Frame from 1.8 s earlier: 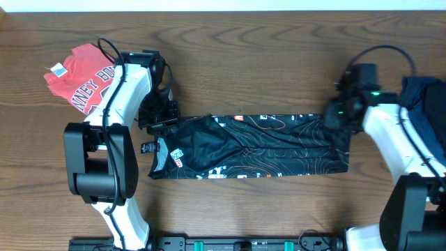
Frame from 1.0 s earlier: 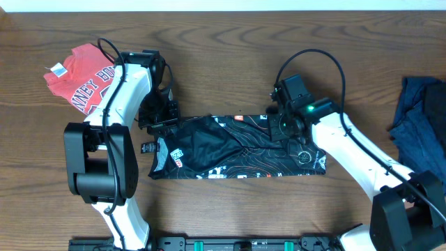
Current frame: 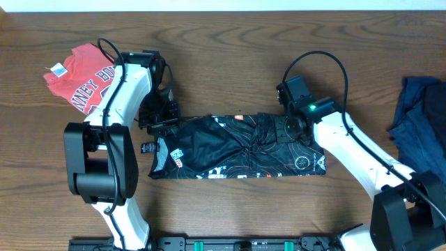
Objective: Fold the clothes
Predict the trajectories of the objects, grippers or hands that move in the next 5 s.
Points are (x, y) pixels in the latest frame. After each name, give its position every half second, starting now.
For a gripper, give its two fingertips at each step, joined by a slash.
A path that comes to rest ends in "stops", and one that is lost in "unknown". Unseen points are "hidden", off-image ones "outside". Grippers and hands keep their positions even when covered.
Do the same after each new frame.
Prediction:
robot's left gripper: (165, 137)/(176, 135) (165, 137)/(176, 135) (165, 137)/(176, 135) (166, 135)/(177, 133) (200, 115)/(212, 114) (204, 116)/(218, 113) (202, 119)/(216, 116) (208, 120)/(208, 120) (206, 120)/(214, 118) stops
robot's right gripper: (279, 134)/(295, 133) (277, 145)/(292, 144) (278, 150)/(278, 150) (260, 160)/(273, 153) (268, 138)/(284, 134) (281, 131)/(298, 128) stops

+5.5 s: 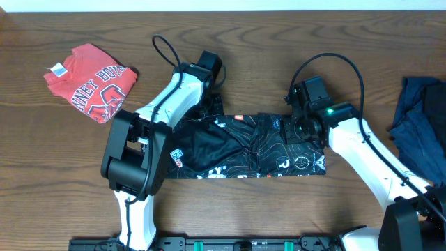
black printed T-shirt: (238, 147) (238, 147) (238, 147) (238, 147) (238, 147) (238, 147) (238, 147) (238, 147) (238, 147) (235, 147) (226, 145)
robot's left gripper: (209, 120)/(211, 120) (211, 129)/(212, 129) (220, 135)/(234, 135) (171, 122)/(197, 120) (143, 143)/(169, 138) (152, 143)/(177, 140) (148, 154)/(174, 149) (150, 152)/(177, 147) (160, 149)/(183, 144) (164, 150)/(184, 145) (174, 150)/(176, 149)

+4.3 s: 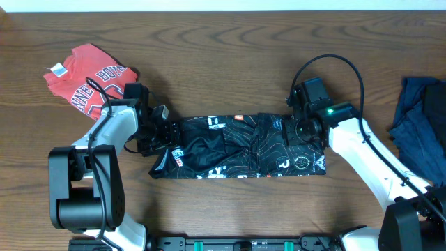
black printed T-shirt: (238, 147) (230, 146) (221, 145) (223, 145) (229, 146) (233, 146) (234, 147) (236, 147) stops
robot's left gripper: (163, 150)/(183, 145) (170, 149)/(179, 147) (158, 140)/(159, 140) (168, 119)/(169, 119) (225, 137)/(226, 137) (230, 130)/(231, 130) (232, 129)/(233, 129) (251, 137)/(252, 137) (255, 143)/(267, 146) (200, 109)/(213, 109) (186, 115)/(199, 114)
robot's right gripper: (285, 136)/(302, 134) (285, 136)/(302, 134) (292, 133)/(310, 132) (310, 131)/(330, 133) (310, 135)/(331, 136) (302, 142)/(316, 143) (284, 149)/(297, 148) (282, 148)/(296, 148) (282, 148)/(296, 148) (281, 135)/(297, 135) (255, 127)/(271, 121)

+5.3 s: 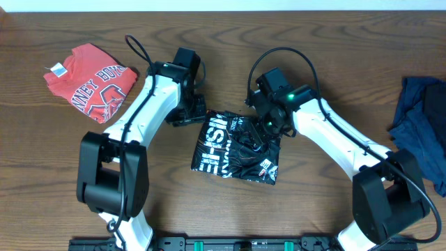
black printed T-shirt: (238, 147) (238, 147) (238, 147) (238, 147) (238, 147) (238, 147) (238, 147) (238, 147) (238, 147) (242, 147) (251, 149)
robot's left gripper: (188, 122)/(200, 121) (189, 124)/(202, 123) (195, 127)/(209, 126) (198, 135)/(211, 134) stops
robot's right gripper: (251, 138)/(267, 131) (259, 140)/(266, 136) (276, 138)/(278, 137) (256, 134)/(270, 129) (252, 144)/(265, 137) (270, 137)/(271, 137) (290, 133)/(294, 132) (262, 123)/(274, 120) (244, 151)/(247, 150) (277, 161)/(277, 161) (288, 158)/(289, 158)

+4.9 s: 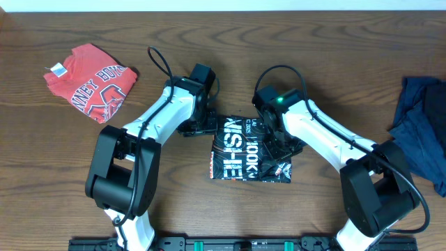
robot's left gripper: (198, 134)/(212, 133) (198, 134)/(212, 133) (198, 134)/(212, 133) (198, 134)/(212, 133) (198, 134)/(212, 133) (198, 134)/(212, 133) (198, 134)/(212, 133) (204, 110)/(222, 111) (211, 110)/(229, 112) (202, 139)/(219, 140) (187, 162)/(205, 164)
robot's right gripper: (288, 157)/(290, 156) (276, 150)/(285, 146) (263, 140)/(279, 134) (259, 135)/(272, 130) (268, 144)/(268, 144) (295, 163)/(296, 162) (300, 164)/(303, 163) (285, 146)/(289, 146) (282, 160)/(282, 160) (284, 171)/(286, 171) (281, 144)/(284, 143)

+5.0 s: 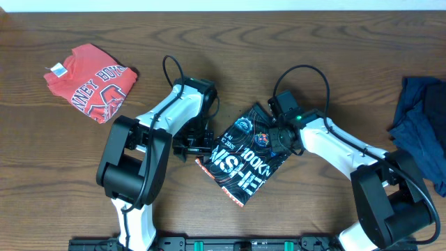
black printed T-shirt: (245, 153) (245, 153) (245, 153) (239, 150) (238, 144) (238, 144) (238, 144) (239, 145) (219, 122) (153, 78) (108, 65)
robot's left gripper: (187, 162)/(205, 164) (191, 120)/(216, 122) (202, 128)/(225, 129) (199, 141)/(222, 141) (196, 134)/(220, 134) (205, 114)/(229, 116) (210, 113)/(232, 114) (230, 121)/(236, 121) (219, 111)/(219, 111) (130, 44)/(130, 44) (61, 39)/(63, 39)
robot's right gripper: (281, 144)/(284, 143) (288, 137)/(294, 136) (291, 160)/(295, 159) (278, 143)/(282, 143) (281, 132)/(286, 132) (296, 137)/(302, 136) (299, 143)/(303, 142) (301, 145)/(303, 144) (305, 146)/(307, 145) (311, 147)/(314, 147) (311, 147)/(314, 147)

